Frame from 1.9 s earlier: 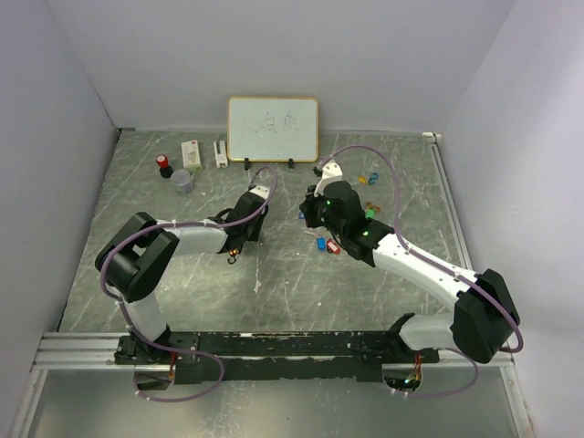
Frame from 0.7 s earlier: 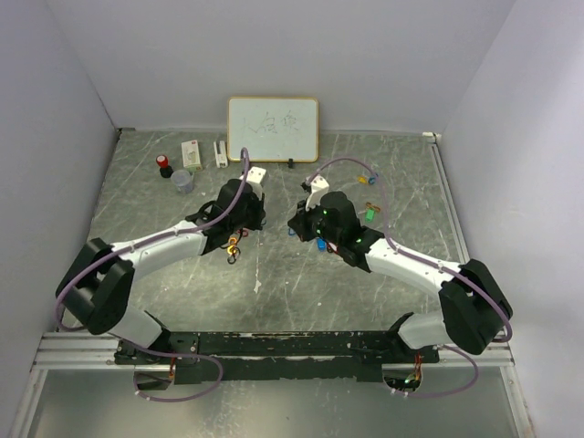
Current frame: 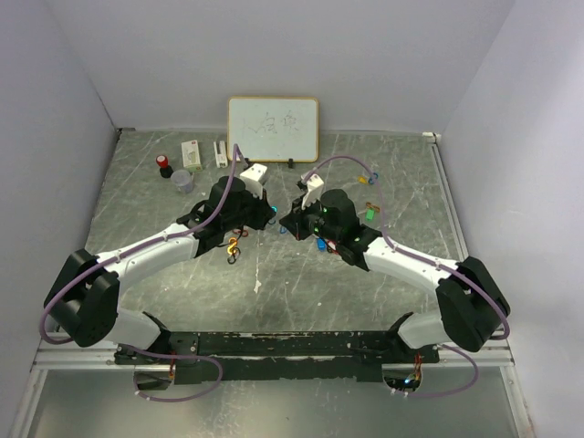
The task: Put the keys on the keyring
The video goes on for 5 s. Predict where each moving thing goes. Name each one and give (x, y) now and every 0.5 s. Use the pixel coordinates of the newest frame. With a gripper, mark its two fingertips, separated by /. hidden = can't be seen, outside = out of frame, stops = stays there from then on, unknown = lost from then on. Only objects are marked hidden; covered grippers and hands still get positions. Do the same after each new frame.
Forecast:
key with blue tag: (284, 228) (282, 227) (281, 226) hidden hidden hidden (276, 225) (276, 226) (272, 226) stops
robot's right gripper: (280, 221)/(281, 221) (278, 220)/(278, 219) (277, 219)/(278, 219) (277, 219)/(278, 218) (276, 219)/(276, 218) (276, 219)/(276, 218) (276, 220)/(276, 219) (276, 222)/(276, 221) (276, 222)/(277, 221) (285, 218)/(286, 218) (287, 218)/(294, 216)

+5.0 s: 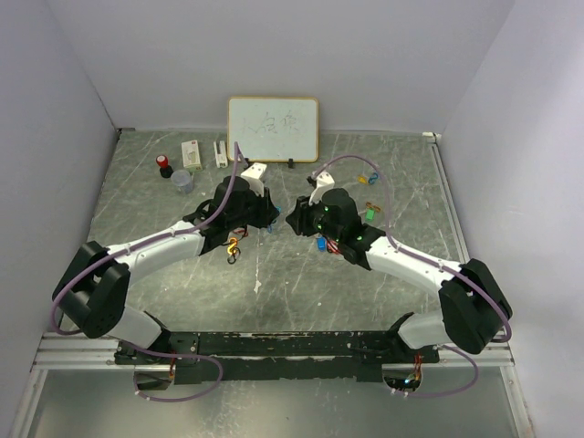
key with blue tag: (269, 227) (274, 225) (287, 215) (309, 201) (322, 204) (328, 204) hidden hidden hidden hidden hidden
teal carabiner clip: (277, 212) (279, 213) hidden hidden (330, 202) hidden hidden hidden hidden hidden hidden
robot's left gripper: (275, 212)/(279, 213) (276, 213)/(281, 214) (293, 201)/(298, 202) (318, 186)/(322, 187) (321, 180)/(338, 188) (294, 176)/(314, 181) (254, 204)/(276, 205) (238, 225)/(261, 225) stops
robot's right gripper: (287, 218)/(295, 216) (299, 209)/(307, 208) (317, 203)/(326, 203) (337, 201)/(346, 202) (341, 201)/(350, 202) (333, 208)/(342, 208) (317, 227)/(326, 227) (321, 233)/(328, 233) (323, 235)/(329, 235) (326, 235)/(328, 235) (327, 237)/(328, 237)

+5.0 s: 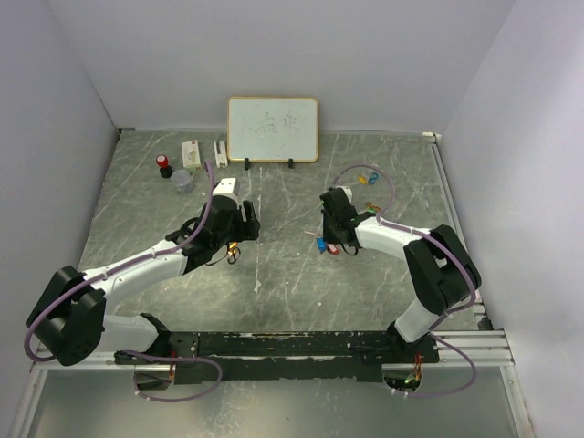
key with red tag: (332, 248) (321, 227) hidden (317, 226) (316, 227) (316, 227) (316, 227) (314, 228) (304, 232) (288, 238) (285, 238)
black carabiner clip: (234, 256) (234, 256) (234, 256) (234, 256) hidden hidden hidden hidden hidden (277, 223) (281, 225)
robot's left gripper: (237, 224)/(260, 224) (236, 226)/(259, 225) (231, 228)/(254, 227) (228, 233)/(251, 232) (231, 250)/(255, 252) (225, 253)/(248, 255) (229, 253)/(245, 255) (237, 254)/(237, 254) (254, 229)/(254, 229) (275, 226)/(275, 226) (280, 228)/(280, 228)
robot's right gripper: (328, 237)/(329, 237) (326, 219)/(327, 219) (321, 215)/(322, 215) (319, 219)/(320, 219) (317, 219)/(318, 219) (317, 220)/(318, 220) (317, 220)/(318, 220) (317, 220)/(318, 220) (301, 224)/(302, 224) (286, 230)/(286, 230) (282, 233)/(283, 233)

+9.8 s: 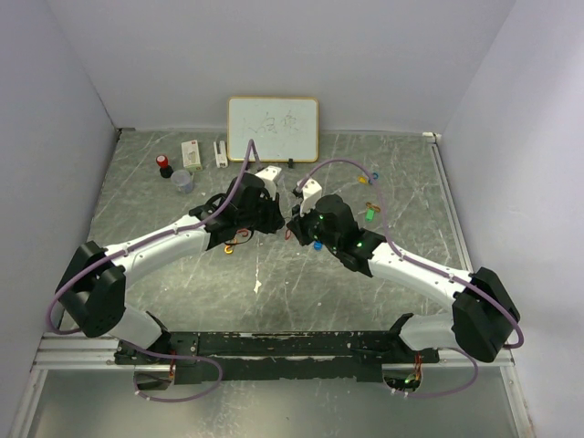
key with red tag: (287, 234) (288, 233) (289, 233) (291, 233) (291, 233) (291, 233) (292, 233) (293, 234) hidden hidden (313, 216)
robot's left gripper: (284, 222)/(284, 222) (285, 223)/(285, 223) (285, 224)/(285, 224) (285, 225)/(285, 225) (284, 226)/(284, 226) (284, 226)/(284, 226) (284, 230)/(284, 230) (272, 224)/(293, 233) (232, 215)/(258, 214) stops
robot's right gripper: (287, 225)/(288, 224) (288, 225)/(289, 225) (289, 224)/(290, 223) (289, 224)/(290, 223) (289, 224)/(290, 224) (290, 224)/(291, 223) (291, 223)/(291, 222) (293, 221)/(294, 221) (309, 214)/(310, 214) (310, 213)/(311, 212) (317, 207)/(317, 207)

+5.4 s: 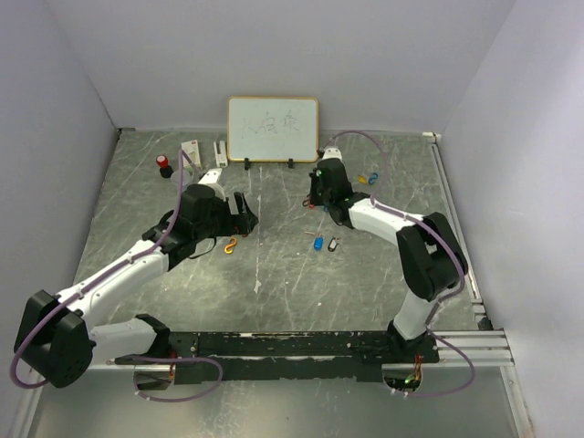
key with red tag: (311, 205) (304, 196) (292, 196) stops
black carabiner clip: (307, 202) (305, 193) (294, 192) (299, 193) stops
key with solid blue tag: (318, 242) (318, 242) (318, 242) (318, 242) (318, 242) (317, 241) (316, 239) (315, 237) (313, 235) (310, 234) (304, 232)
robot's left gripper: (230, 220)/(256, 219) (230, 219)/(256, 218) (230, 221)/(256, 219) (232, 226)/(258, 225) (233, 227)/(258, 226) (233, 230)/(258, 229) (233, 230)/(258, 228) (233, 231)/(258, 229) (233, 230)/(259, 229) (231, 233)/(257, 231) (222, 239)/(248, 236)
robot's right gripper: (311, 192)/(312, 192) (306, 188)/(307, 188) (297, 187)/(314, 187) (309, 225)/(326, 224) (316, 233)/(329, 233) (317, 234)/(327, 233) (318, 235)/(324, 234) (321, 232)/(322, 232) (322, 226)/(322, 226) (312, 226)/(313, 226) (307, 224)/(308, 224)

